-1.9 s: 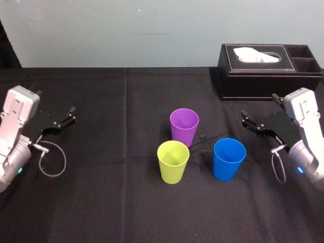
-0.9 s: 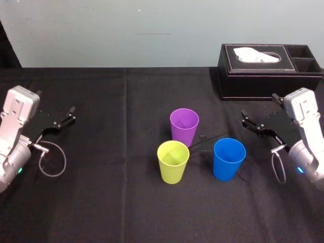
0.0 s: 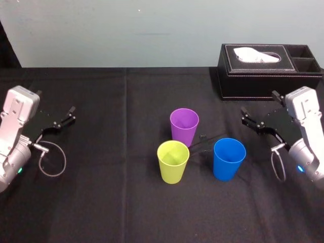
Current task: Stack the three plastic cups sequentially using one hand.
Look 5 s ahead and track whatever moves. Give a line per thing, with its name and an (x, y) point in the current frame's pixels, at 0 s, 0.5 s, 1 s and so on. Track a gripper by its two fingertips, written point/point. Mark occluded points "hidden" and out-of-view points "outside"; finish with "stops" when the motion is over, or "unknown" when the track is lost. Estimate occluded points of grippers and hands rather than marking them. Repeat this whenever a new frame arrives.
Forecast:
robot's right gripper: (243, 108)/(272, 94) (253, 108)/(283, 92) (268, 156)/(294, 135) (248, 188)/(271, 166) (234, 182)/(257, 163) (226, 175)/(249, 157) (222, 170)/(245, 153) (218, 165)/(241, 149) (215, 164)/(238, 148) (208, 163)/(231, 147) (207, 160)/(230, 144)

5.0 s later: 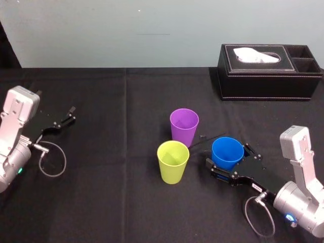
blue plastic cup: (226, 157) (226, 157) (225, 153) (219, 125) (209, 113) (199, 106) (189, 100) (188, 102) (187, 104) (185, 116) (184, 125)
robot's right gripper: (207, 160)/(230, 144) (209, 158)/(228, 145) (208, 155)/(226, 143) (203, 125)/(220, 114) (187, 97)/(204, 87) (178, 96)/(194, 86) (173, 99)/(189, 89) (171, 102)/(187, 91) (171, 103)/(187, 92) (169, 105)/(191, 90) (170, 104)/(192, 89)

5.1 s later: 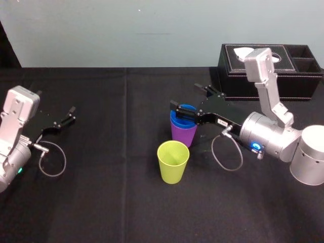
robot's right gripper: (171, 103)/(193, 88) (185, 121)/(207, 101) (204, 165)/(223, 141) (193, 187)/(212, 161) (181, 182)/(200, 156) (175, 179)/(194, 154) (168, 177)/(187, 154) (163, 174)/(182, 152) (161, 173)/(180, 150) (163, 170)/(178, 152) (164, 169)/(178, 152)

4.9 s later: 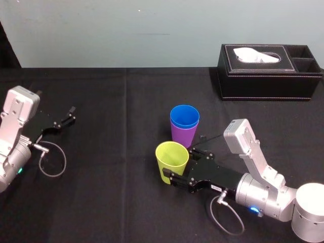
lime green plastic cup: (172, 162) (172, 149) (172, 109) (186, 87) (188, 90) (187, 96) (187, 102) (186, 108) (185, 113) (184, 119) (184, 121)
robot's right gripper: (163, 170)/(177, 153) (163, 157)/(178, 141) (162, 118)/(178, 102) (177, 93)/(193, 79) (179, 96)/(195, 83) (180, 101)/(196, 89) (178, 108)/(194, 95) (178, 113)/(193, 100) (178, 113)/(193, 100) (175, 115)/(197, 98) (179, 105)/(201, 88)

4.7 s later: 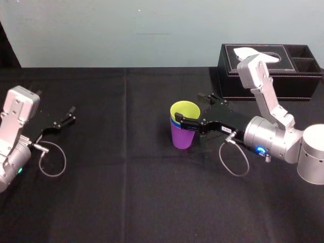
robot's right gripper: (175, 115)/(197, 98) (188, 92)/(213, 77) (222, 88)/(251, 81) (231, 111)/(259, 107) stops

